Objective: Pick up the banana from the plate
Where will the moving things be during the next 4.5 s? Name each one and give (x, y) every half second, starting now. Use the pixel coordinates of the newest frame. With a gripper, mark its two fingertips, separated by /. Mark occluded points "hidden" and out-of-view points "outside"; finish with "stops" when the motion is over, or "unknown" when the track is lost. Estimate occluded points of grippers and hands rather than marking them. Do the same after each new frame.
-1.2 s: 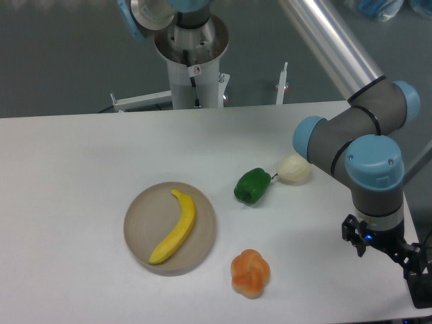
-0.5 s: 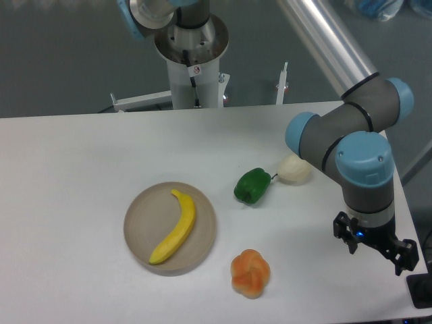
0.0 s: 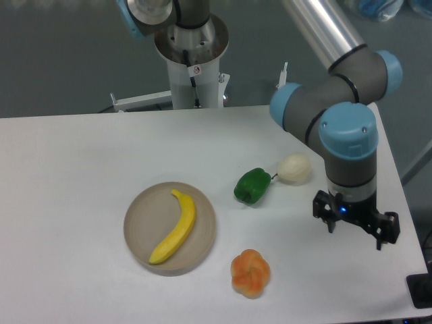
yellow banana: (179, 228) (179, 228) (179, 228) (179, 228) (179, 228) (177, 229) (177, 230) (199, 231) (239, 230) (292, 222)
gripper: (382, 247)/(337, 231) (327, 226)/(284, 213) (249, 230)/(209, 222) (215, 227)/(180, 217) (199, 227)/(166, 216) (197, 229)/(168, 218) (187, 227)/(177, 224) (197, 229)/(188, 225) (253, 228)/(243, 225) (306, 219)/(295, 215)

